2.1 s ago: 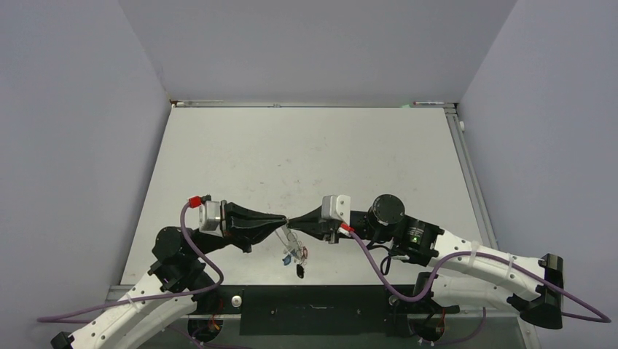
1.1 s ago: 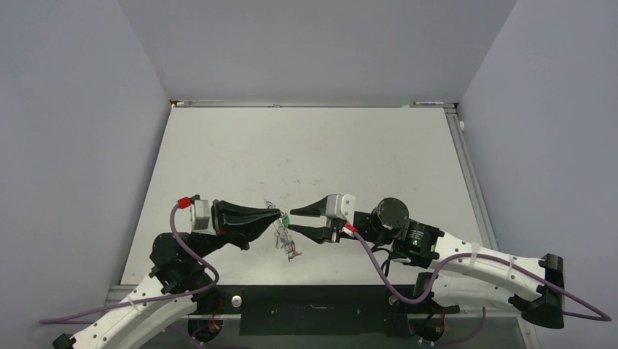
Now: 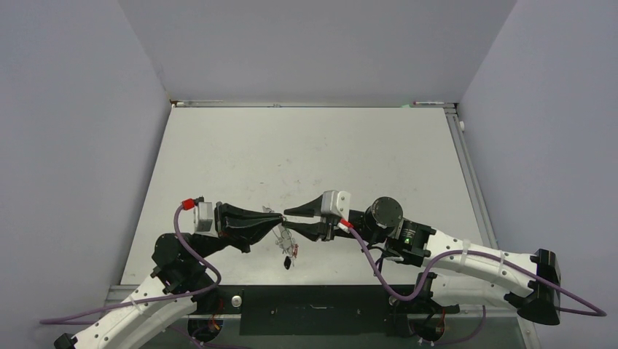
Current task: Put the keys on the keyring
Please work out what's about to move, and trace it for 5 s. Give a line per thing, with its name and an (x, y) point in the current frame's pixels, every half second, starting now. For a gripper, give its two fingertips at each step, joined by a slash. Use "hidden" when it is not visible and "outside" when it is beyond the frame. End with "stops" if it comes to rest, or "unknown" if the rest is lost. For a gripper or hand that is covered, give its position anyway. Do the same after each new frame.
key with red tag: (295, 251) (296, 250) (293, 253) (295, 255) (296, 256) (294, 257) (286, 260) stops

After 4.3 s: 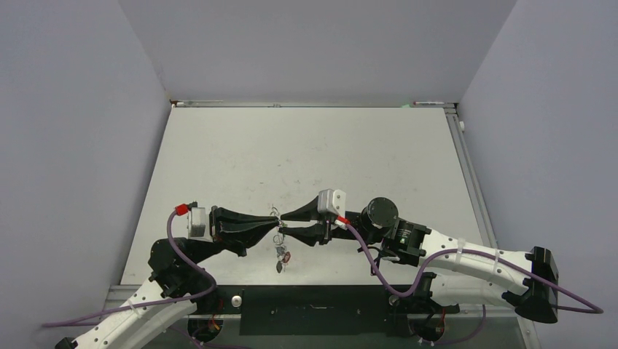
large flat metal keyring: (279, 231) (279, 231) (280, 231) (281, 231) (288, 234) stops
key with green tag: hidden hidden hidden (286, 231) (294, 232) stops
key with red tag: (286, 257) (286, 257) (287, 256) (288, 256) (294, 259) (294, 257) (292, 257) (293, 258) (294, 260) (295, 260) (301, 256)
key with blue tag: (280, 252) (281, 252) (281, 253) (283, 254) (289, 256) (289, 254) (288, 254) (288, 254) (289, 256) (290, 256) (294, 253)
key with black tag: (279, 266) (279, 265) (280, 264) (281, 264) (287, 267) (287, 261) (286, 262) (287, 262) (287, 265) (288, 267) (293, 264)
robot's left gripper: (277, 217)/(278, 220) (277, 216)/(277, 219) (275, 214)/(276, 218) (258, 205)/(268, 237) (266, 213)/(272, 236) (280, 217)/(283, 232) (288, 215)/(291, 226) (292, 220)/(293, 228) stops
robot's right gripper: (279, 228)/(280, 216) (278, 224)/(279, 216) (275, 222)/(276, 218) (281, 218)/(281, 215) (290, 224)/(290, 220) (292, 227)/(291, 223) (291, 227)/(291, 224) (291, 228)/(291, 224) (294, 234)/(294, 218) (298, 233)/(298, 218) (296, 227)/(296, 223)

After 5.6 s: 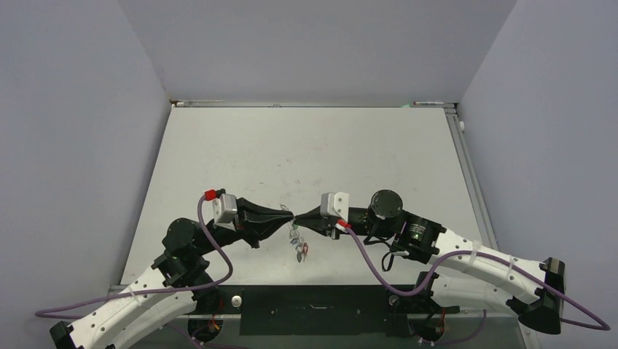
large flat metal keyring: (292, 226) (291, 230) (292, 222) (292, 221) (291, 223) (292, 219) (294, 228) (300, 239) (302, 242) (297, 242) (302, 238)
key with red tag: (305, 250) (303, 245) (305, 240) (303, 239) (302, 239) (302, 243) hidden hidden hidden (292, 232) (291, 237)
key with blue tag: (298, 247) (286, 247) (292, 239) (290, 239) (285, 241) (293, 240) (287, 249) (287, 256) (306, 261) (302, 261) (311, 256)
key with black tag: (299, 256) (294, 257) (301, 250) (296, 250) (293, 250) (294, 252) (286, 257) (280, 258) (284, 256) (278, 256) (285, 252)
robot's left gripper: (292, 212)/(293, 215) (290, 203)/(291, 205) (291, 202)/(292, 204) (292, 196)/(293, 198) (293, 199)/(294, 201) (294, 203)/(295, 205) (285, 197)/(294, 215) (281, 206)/(289, 236) (289, 216)/(294, 239) (296, 222)/(298, 233) (296, 228)/(296, 231)

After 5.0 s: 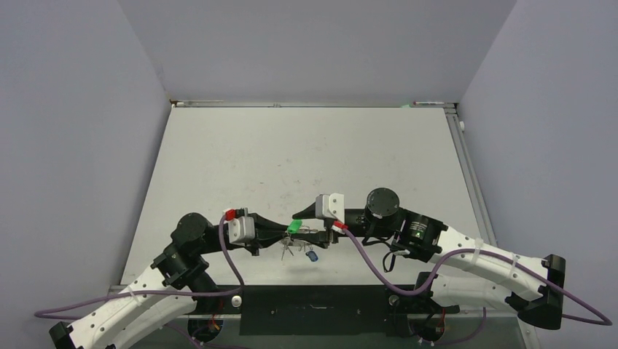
large flat metal keyring: (302, 237) (300, 240) (295, 240) (294, 240) (293, 240) (292, 239) stops
key with blue tag: (312, 255) (308, 257) (304, 259) (305, 259) (305, 258) (300, 255) stops
robot's right gripper: (292, 234)/(292, 217) (299, 245)/(300, 212) (292, 249)/(294, 214) (286, 241)/(287, 224) (290, 231)/(291, 221) (295, 229)/(297, 216) (296, 229)/(298, 212) (304, 230)/(307, 218) (295, 227)/(297, 220) (293, 226)/(294, 222) (294, 220)/(294, 217)

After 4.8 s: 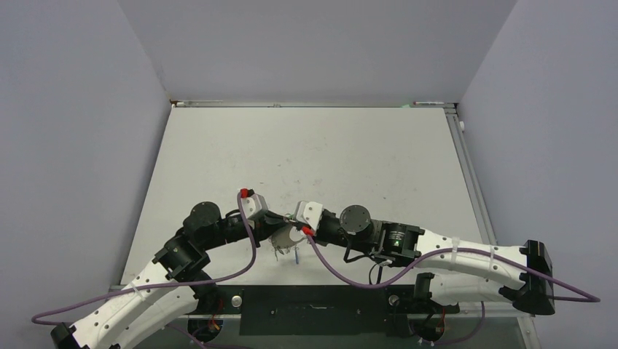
large flat metal keyring: (290, 236) (290, 232) (293, 230) (296, 226) (299, 222) (302, 216) (305, 210) (292, 222) (296, 221) (296, 221) (288, 226)
key with green tag: (293, 217) hidden hidden hidden hidden hidden hidden (318, 239) (325, 238) stops
key with blue tag: (296, 257) (298, 250) (305, 245) (300, 242) (296, 238) (294, 235) (283, 215) (273, 219) (274, 220) (274, 220) (272, 226)
key with black tag: (277, 254) (281, 249) (288, 246) hidden hidden hidden hidden (293, 197) (293, 195) hidden hidden
robot's left gripper: (288, 219)/(289, 221) (289, 217)/(290, 219) (290, 217)/(291, 219) (288, 212)/(293, 224) (277, 200)/(290, 223) (241, 180)/(266, 196) (234, 179)/(260, 194) stops
robot's right gripper: (293, 222)/(294, 219) (296, 216)/(297, 213) (291, 212)/(292, 208) (291, 207)/(291, 204) (292, 200)/(293, 197) (301, 187)/(302, 184) (320, 204)/(321, 202) (319, 228)/(321, 226) (324, 228)/(338, 219) (294, 214)/(310, 206) (282, 215)/(294, 207)

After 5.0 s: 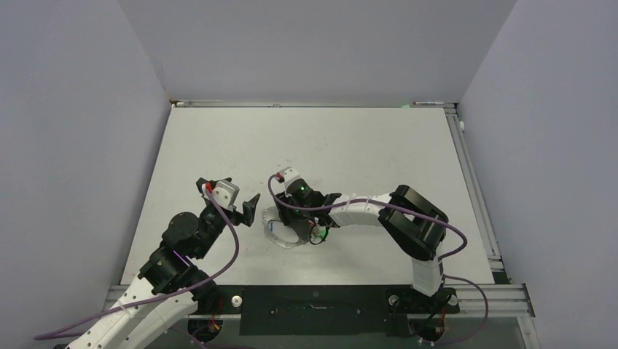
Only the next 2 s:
large flat metal keyring: (287, 227) (275, 239) stops
key with red tag: (313, 226) (303, 229) stops
key with blue tag: (271, 227) (260, 241) stops
robot's left gripper: (231, 178)/(258, 193) (231, 178)/(259, 193) (236, 181)/(266, 198) (217, 180)/(250, 188) (204, 179)/(239, 184)
robot's right gripper: (280, 216)/(292, 208) (268, 225)/(279, 214) (300, 217)/(314, 208) (336, 196)/(360, 193) (375, 190)/(400, 193)

